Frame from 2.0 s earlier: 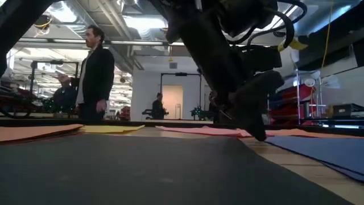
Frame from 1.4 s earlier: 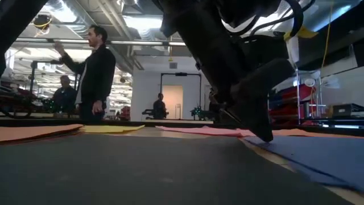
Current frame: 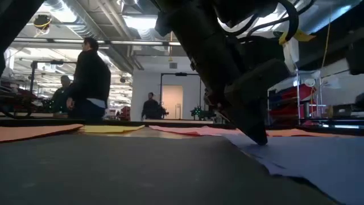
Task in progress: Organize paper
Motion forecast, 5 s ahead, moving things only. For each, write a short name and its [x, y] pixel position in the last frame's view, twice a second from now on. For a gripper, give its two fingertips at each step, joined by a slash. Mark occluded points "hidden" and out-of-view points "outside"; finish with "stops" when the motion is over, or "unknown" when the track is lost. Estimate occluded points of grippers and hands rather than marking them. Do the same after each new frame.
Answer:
left gripper: [262, 145]/[266, 143] [233, 132]/[236, 131] [214, 129]/[217, 128] [218, 137]/[222, 136] [227, 130]/[230, 129] [218, 130]/[221, 129] [218, 136]/[221, 136] [218, 135]/[221, 134] [223, 136]/[227, 134] [231, 131]/[235, 130] [225, 131]/[228, 130]

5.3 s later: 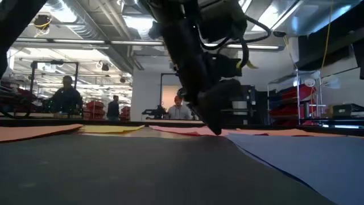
blue paper stack: [315, 159] [315, 159] [313, 159] [313, 159] [313, 159] [314, 160] [317, 161] [317, 161] [322, 161] stops
left gripper: [217, 135]/[220, 134] [222, 137]/[225, 136] [225, 137]/[227, 136] [218, 126]/[221, 125] [215, 134]/[218, 133] [228, 139]/[231, 138] [241, 141]/[245, 140] [236, 146]/[240, 144] [249, 149]/[254, 147] [253, 146]/[258, 143] [238, 151]/[243, 150]

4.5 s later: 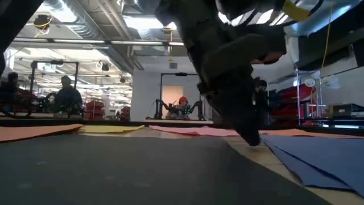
blue paper stack: [324, 159] [324, 159] [325, 159] [327, 160] [328, 161] [331, 162] [331, 161] [330, 161] [327, 158] [323, 157] [323, 157]
dark gray paper stack: [138, 171] [135, 171] [135, 171] [135, 171] [135, 171] [135, 171] [135, 171] [135, 171] [135, 171] [137, 171] [146, 171]
left gripper: [253, 146]/[258, 143] [238, 151]/[243, 150] [259, 154]/[266, 152] [269, 155]/[276, 153] [271, 155]/[279, 153] [275, 156]/[283, 154] [275, 156]/[283, 154] [274, 155]/[282, 153] [274, 149]/[281, 146] [265, 139]/[270, 137] [251, 149]/[258, 146]

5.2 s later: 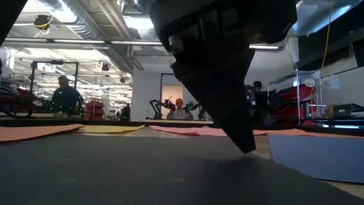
blue paper stack: [323, 157] [323, 157] [323, 157] [324, 156] [327, 156] [328, 156] [330, 156] [330, 156] stops
left gripper: [246, 153]/[254, 150] [226, 157]/[234, 155] [251, 137]/[259, 134] [265, 159]/[274, 157] [271, 160]/[281, 158] [291, 133]/[300, 130] [322, 88]/[330, 83] [351, 38]/[357, 33] [307, 15]/[311, 11] [255, 5]/[259, 1] [253, 13]/[256, 7]

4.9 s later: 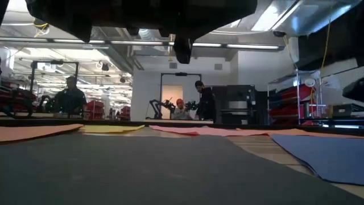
blue paper stack: [330, 156] [341, 148] [342, 147] [342, 147] [342, 145] stops
left gripper: [253, 13]/[256, 7] [253, 13]/[256, 7] [253, 15]/[256, 6] [253, 17]/[255, 6] [253, 17]/[255, 5] [243, 33]/[246, 24] [220, 81]/[223, 76] [204, 109]/[208, 106] [196, 121]/[199, 119] [189, 129]/[193, 128] [191, 127]/[194, 125]

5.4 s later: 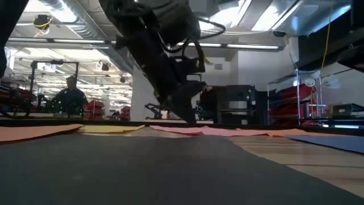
dark gray paper stack: [151, 170] [151, 170] [151, 170] [151, 170] [151, 170] [149, 171] [146, 171] stops
pink paper stack: [200, 131] [195, 131] [190, 132] [190, 132] [190, 132] [189, 132] [188, 132] [186, 132] stops
left gripper: [192, 125]/[195, 123] [178, 123]/[181, 121] [167, 122]/[170, 120] [168, 123]/[170, 122] [168, 124]/[172, 123] [173, 123]/[176, 122] [179, 120]/[182, 119] [185, 117]/[188, 116] [194, 89]/[197, 87] [198, 69]/[202, 65] [200, 67]/[204, 63]
right gripper: outside outside outside [248, 114]/[251, 116] [248, 126]/[252, 128] [248, 134]/[251, 136] [246, 134]/[250, 136] [245, 134]/[249, 136] [229, 124]/[232, 126] [215, 115]/[218, 117] [205, 110]/[208, 113]

